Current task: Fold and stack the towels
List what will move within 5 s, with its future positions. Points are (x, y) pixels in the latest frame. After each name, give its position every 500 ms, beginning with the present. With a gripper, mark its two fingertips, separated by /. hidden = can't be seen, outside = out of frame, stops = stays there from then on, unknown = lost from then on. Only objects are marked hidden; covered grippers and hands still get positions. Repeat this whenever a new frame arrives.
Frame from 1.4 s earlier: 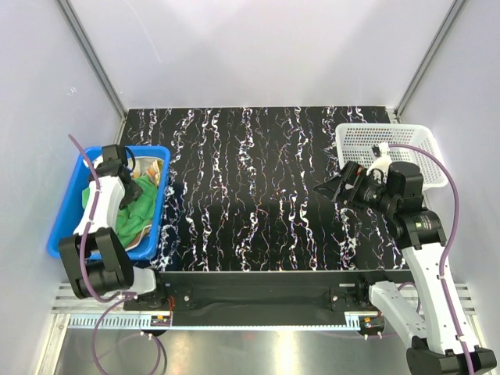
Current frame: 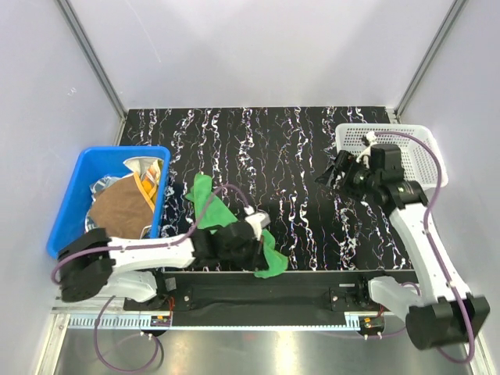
green towel: (233, 231) (240, 237) (244, 241) (249, 238) (265, 236) (273, 238) (274, 234) (274, 234) (274, 234) (271, 232) (265, 230)
robot's left gripper: (268, 266)/(268, 266) (229, 213)/(244, 212) (179, 206)/(195, 200) (182, 201)/(198, 195) (191, 192)/(206, 187) (239, 173)/(251, 173) (283, 172)/(291, 176) (284, 178)/(292, 182) (289, 182)/(294, 185) (283, 180)/(283, 180) (221, 190)/(221, 190)
robot's right gripper: (316, 179)/(334, 189) (265, 179)/(277, 181) (234, 220)/(245, 218) (240, 223)/(242, 222) (264, 206)/(264, 206) (280, 236)/(287, 235) (299, 213)/(309, 214) (305, 215)/(316, 216) (305, 215)/(316, 216) (299, 200)/(310, 202) (277, 183)/(287, 184)

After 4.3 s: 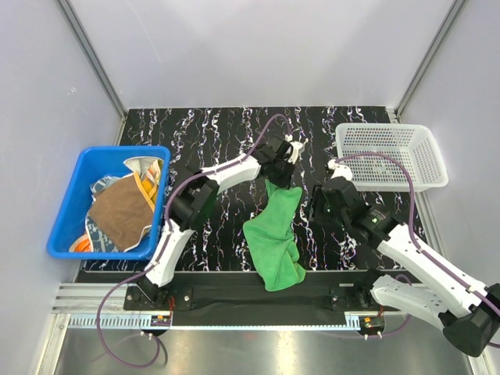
green towel: (274, 234) (268, 230) (262, 230) (255, 230) (259, 229) (269, 226) (265, 226) (263, 227) (263, 225) (264, 203) (271, 129)
robot's left gripper: (289, 186)/(289, 186) (232, 172)/(232, 172) (211, 199)/(211, 199) (195, 204)/(195, 204) (197, 205)/(197, 205) (246, 185)/(246, 185) (212, 202)/(212, 202) (210, 202)/(210, 202) (210, 201)/(210, 201) (221, 156)/(221, 156) (213, 104)/(213, 104)
robot's right gripper: (303, 209)/(314, 211) (281, 185)/(292, 187) (268, 179)/(277, 179) (258, 182)/(268, 182) (247, 184)/(252, 185) (281, 171)/(281, 171) (280, 195)/(288, 196) (278, 175)/(285, 174) (276, 177)/(280, 177) (284, 153)/(284, 153) (331, 89)/(331, 89)

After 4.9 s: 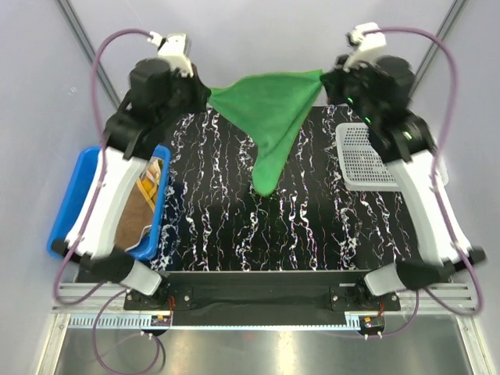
green towel: (269, 117) (283, 179) (279, 198) (268, 178) (266, 180) (266, 189) (267, 196) (268, 199) stops
robot's left gripper: (210, 92)/(210, 92) (224, 147)/(224, 147) (212, 111)/(212, 111) (223, 105)/(223, 105) (226, 128)/(226, 128) (228, 163)/(228, 163) (224, 186)/(224, 186) (225, 210)/(226, 211) (215, 216)/(225, 217) (225, 211)/(232, 211) (220, 222)/(227, 222)
robot's right gripper: (320, 76)/(320, 76) (350, 145)/(350, 145) (349, 108)/(349, 108) (310, 111)/(310, 111) (306, 120)/(306, 120) (312, 158)/(312, 158) (312, 193)/(312, 193) (312, 216)/(314, 216) (310, 216)/(317, 220) (304, 207)/(309, 209) (308, 224)/(312, 226)

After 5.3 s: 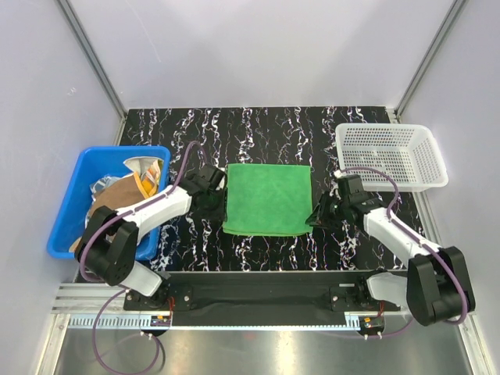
green towel: (269, 200) (267, 201) (267, 202) (267, 202) (266, 202) (266, 202) (266, 202) (266, 202) (266, 197) (266, 174) (263, 139)
robot's left gripper: (219, 219)/(226, 219) (220, 228)/(224, 228) (224, 210)/(231, 210) (219, 229)/(225, 229) (219, 188)/(233, 188) (216, 166)/(227, 168) (222, 170)/(231, 173) (224, 167)/(231, 170) (229, 166)/(229, 166) (223, 146)/(223, 146) (215, 124)/(215, 124)
robot's right gripper: (306, 222)/(310, 224) (305, 230)/(309, 232) (301, 224)/(305, 226) (304, 236)/(308, 238) (292, 187)/(303, 188) (299, 160)/(306, 159) (301, 168)/(307, 167) (302, 168)/(305, 167) (303, 166)/(303, 166) (306, 138)/(306, 138) (319, 111)/(319, 111)

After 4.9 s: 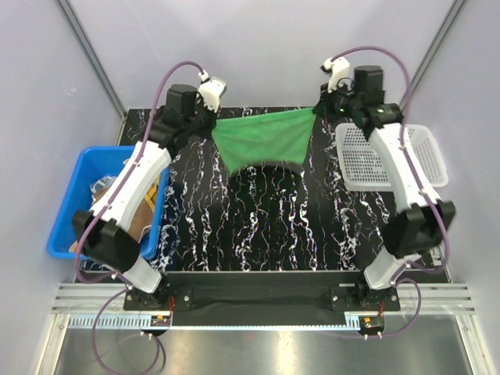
green towel: (263, 140) (261, 154) (258, 174) (258, 184) (259, 186) (260, 188) (260, 191) stops
robot's left gripper: (215, 124)/(215, 124) (213, 148)/(213, 148) (218, 164)/(218, 164) (216, 148)/(216, 148) (217, 157)/(217, 157) (220, 179)/(220, 179) (219, 191)/(219, 191) (215, 197)/(222, 201) (222, 208)/(230, 210) (214, 211)/(225, 212) (213, 193)/(221, 193)
robot's right gripper: (314, 110)/(314, 110) (327, 137)/(327, 137) (301, 153)/(301, 153) (292, 137)/(292, 137) (298, 150)/(298, 150) (304, 164)/(304, 164) (303, 179)/(303, 179) (305, 192)/(309, 192) (294, 192)/(298, 192) (297, 199)/(303, 199) (290, 181)/(304, 181)

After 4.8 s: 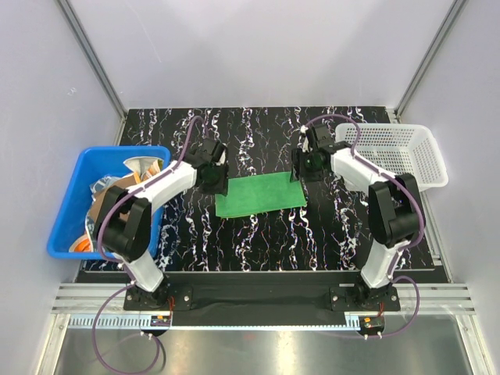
green towel: (260, 195) (260, 195) (259, 195) (262, 197) (299, 176) (338, 154) (359, 149) (374, 157) (383, 162) stops
robot's left gripper: (215, 193)/(225, 194) (213, 194)/(219, 194) (212, 194)/(218, 194) (195, 167)/(208, 167) (200, 176)/(214, 177) (200, 176)/(214, 177) (203, 178)/(217, 180) (207, 178)/(221, 180) (208, 171)/(223, 173) (206, 168)/(221, 170) (205, 166)/(221, 167)
robot's right gripper: (291, 181)/(305, 181) (289, 189)/(304, 189) (289, 193)/(297, 194) (297, 195)/(297, 195) (324, 163)/(324, 163) (361, 138)/(361, 138) (396, 146)/(396, 146) (408, 148)/(408, 148) (410, 146)/(420, 148) (382, 148)/(385, 149) (368, 159)/(368, 159)

